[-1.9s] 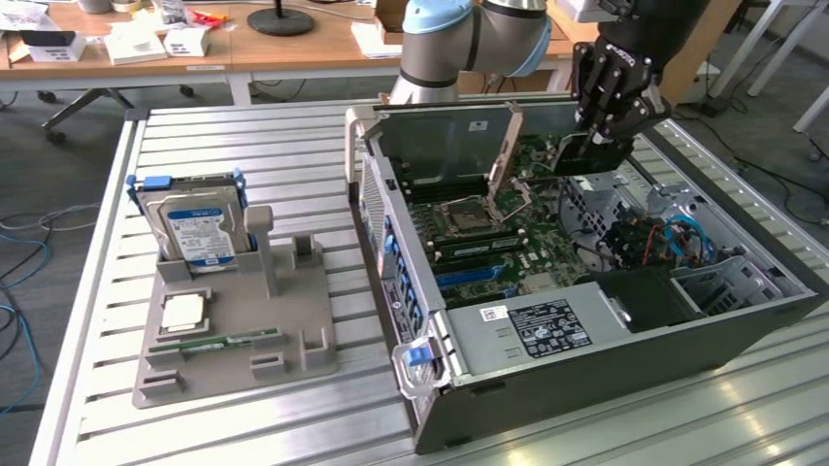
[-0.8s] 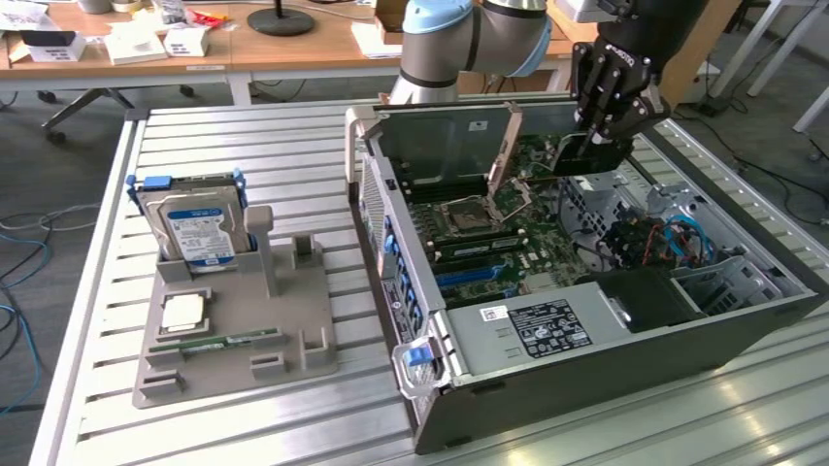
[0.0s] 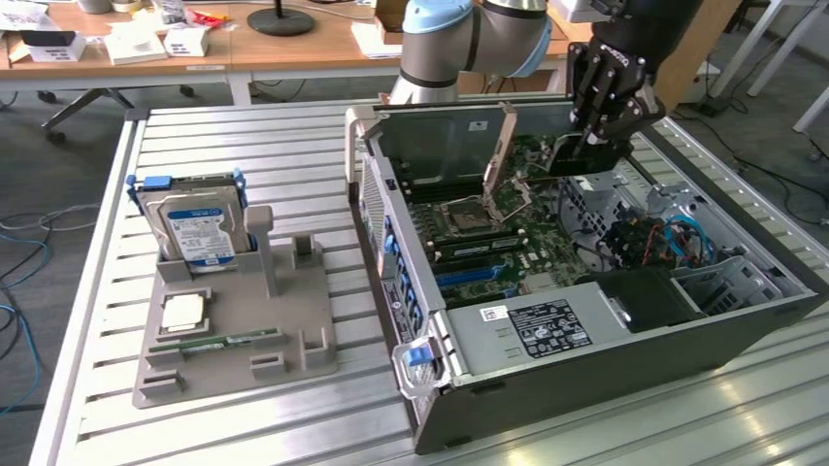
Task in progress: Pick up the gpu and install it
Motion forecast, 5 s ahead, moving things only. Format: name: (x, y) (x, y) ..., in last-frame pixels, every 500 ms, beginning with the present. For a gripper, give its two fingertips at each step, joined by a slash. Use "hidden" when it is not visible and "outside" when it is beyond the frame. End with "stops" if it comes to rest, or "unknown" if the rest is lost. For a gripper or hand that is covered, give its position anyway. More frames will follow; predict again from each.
graphics card with metal bracket: (553, 155) (548, 156) (544, 157) (539, 158) (538, 160) (537, 162) (535, 166) stops
gripper: (574, 146)/(581, 156) (566, 147)/(573, 157) (559, 148)/(566, 157) (559, 148)/(566, 157) (558, 149)/(565, 159) (557, 153)/(563, 163) (555, 157)/(562, 167) stops

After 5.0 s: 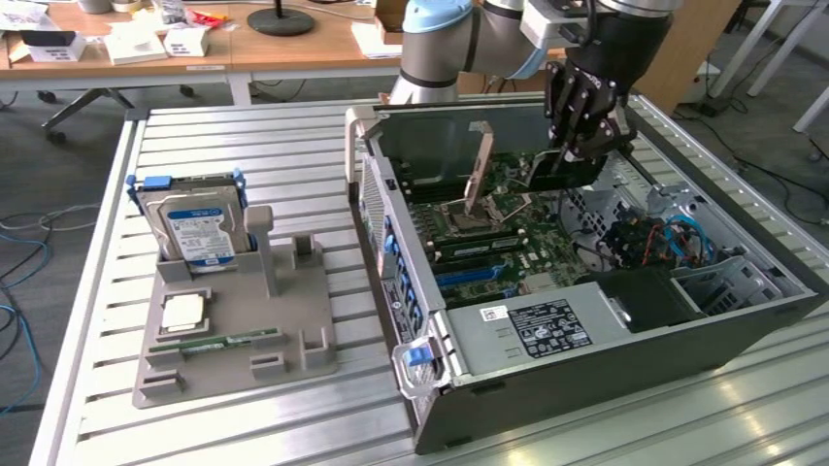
graphics card with metal bracket: (532, 171) (531, 172) (531, 173) (530, 173) (529, 177) (528, 179) (528, 180) (527, 183) stops
gripper: (553, 162)/(560, 172) (552, 164)/(559, 173) (552, 164)/(559, 173) (552, 165)/(558, 175) (550, 169)/(557, 179) (549, 171)/(556, 181) (549, 172)/(555, 181) (548, 175)/(554, 185) stops

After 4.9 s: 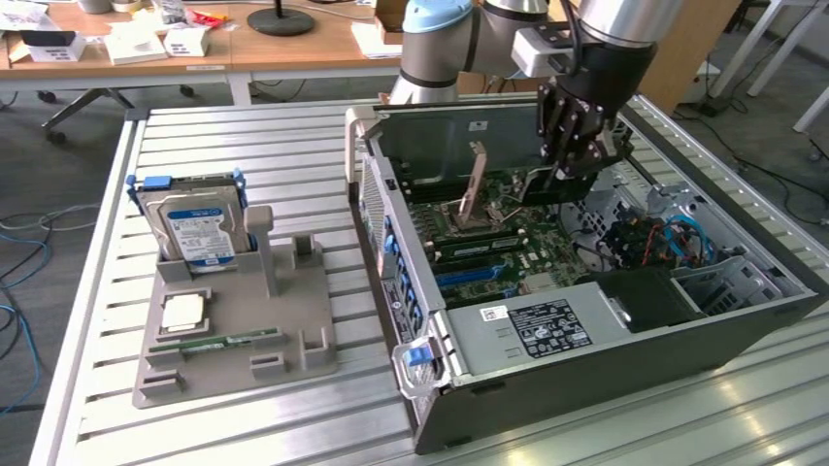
graphics card with metal bracket: (525, 188) (523, 188) (521, 189) (519, 192) (518, 195) (516, 198) (515, 202) (514, 206) (512, 208) stops
gripper: (545, 179)/(552, 188) (543, 180)/(550, 189) (542, 180)/(549, 190) (541, 183)/(547, 193) (539, 188)/(546, 197) (537, 192)/(543, 202) (536, 195)/(542, 205) (535, 198)/(541, 208) (534, 201)/(540, 210) stops

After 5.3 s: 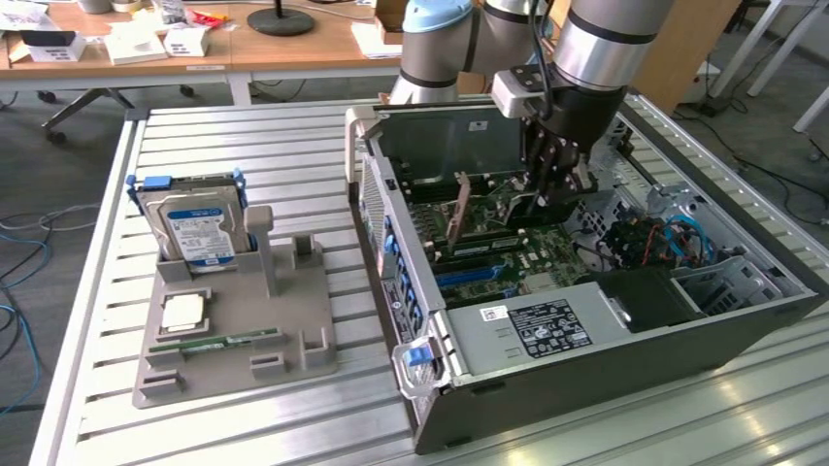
graphics card with metal bracket: (506, 212) (507, 214) (507, 216) (506, 218) (505, 220) (504, 221) (503, 223) (501, 224) stops
gripper: (529, 204)/(535, 213) (529, 205)/(535, 214) (531, 207)/(537, 217) (531, 208)/(536, 218) (529, 212)/(535, 222) (528, 214)/(534, 224) (528, 216)/(533, 225) (526, 216)/(532, 226) (524, 216)/(529, 226) stops

